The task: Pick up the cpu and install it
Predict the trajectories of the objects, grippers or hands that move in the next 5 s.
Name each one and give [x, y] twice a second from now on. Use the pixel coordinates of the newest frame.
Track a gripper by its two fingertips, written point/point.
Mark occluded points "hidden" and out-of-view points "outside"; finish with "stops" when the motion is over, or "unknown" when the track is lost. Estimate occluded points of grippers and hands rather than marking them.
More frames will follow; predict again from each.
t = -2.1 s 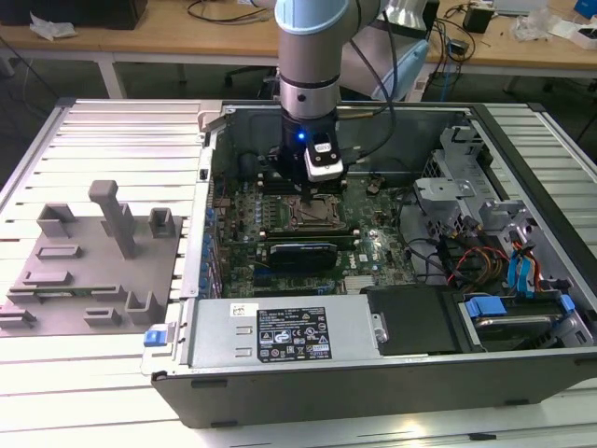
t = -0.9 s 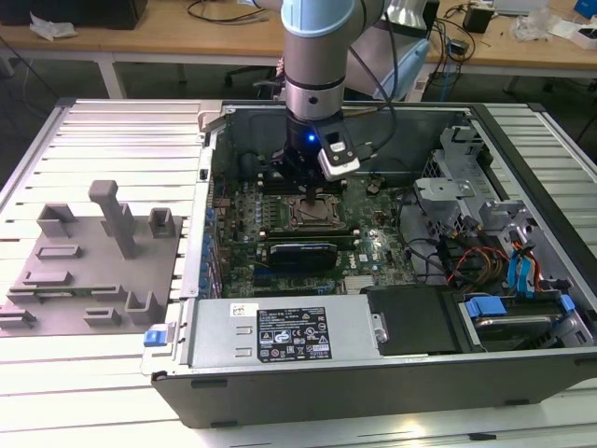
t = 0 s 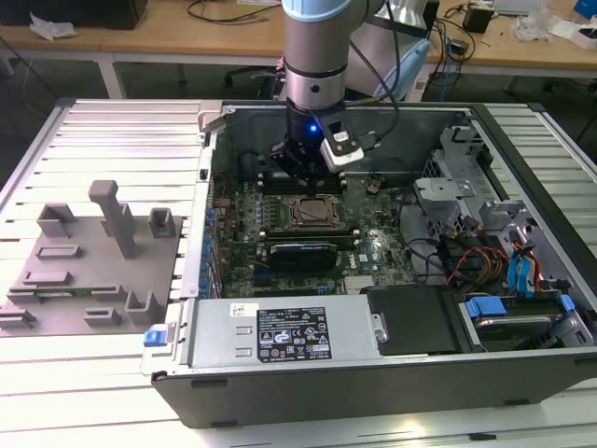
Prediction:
gripper: [311, 196]/[311, 196] [312, 192]/[312, 192] [313, 198]/[312, 198] [313, 201]/[313, 201] [313, 201]/[313, 201] [313, 201]/[313, 200] [314, 201]/[313, 201] [314, 207]/[314, 207] [315, 212]/[315, 212] [316, 215]/[315, 215] [315, 217]/[315, 217]

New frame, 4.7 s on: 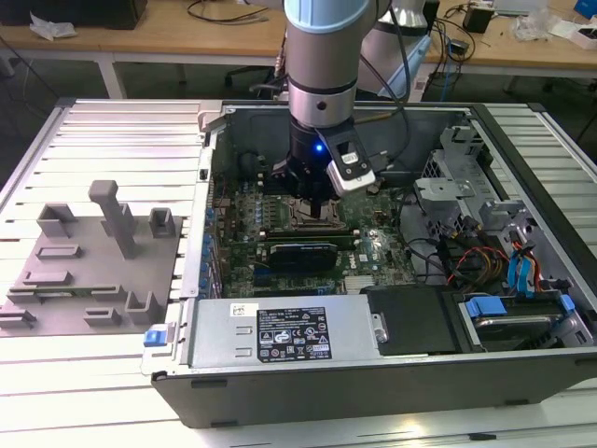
gripper: [316, 215]/[315, 215] [315, 218]/[315, 218] [314, 218]/[313, 218] [312, 218]/[312, 218] [312, 219]/[311, 219] [310, 221]/[310, 221] [309, 223]/[309, 223] [303, 224]/[302, 224] [297, 226]/[296, 226] [292, 227]/[291, 227] [291, 228]/[291, 228]

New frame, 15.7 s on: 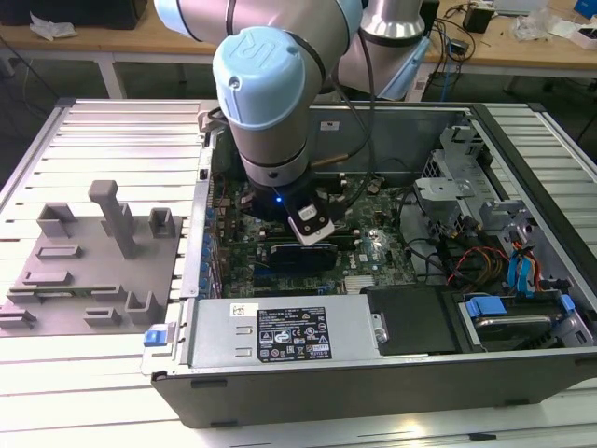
gripper: [290, 227]/[290, 227] [289, 227]/[289, 227] [289, 227]/[289, 227] [289, 226]/[289, 226] [290, 220]/[290, 220] [291, 223]/[290, 223] [301, 223]/[300, 224] [314, 222]/[314, 222] [314, 214]/[314, 214] [314, 206]/[314, 206] [317, 205]/[316, 205]

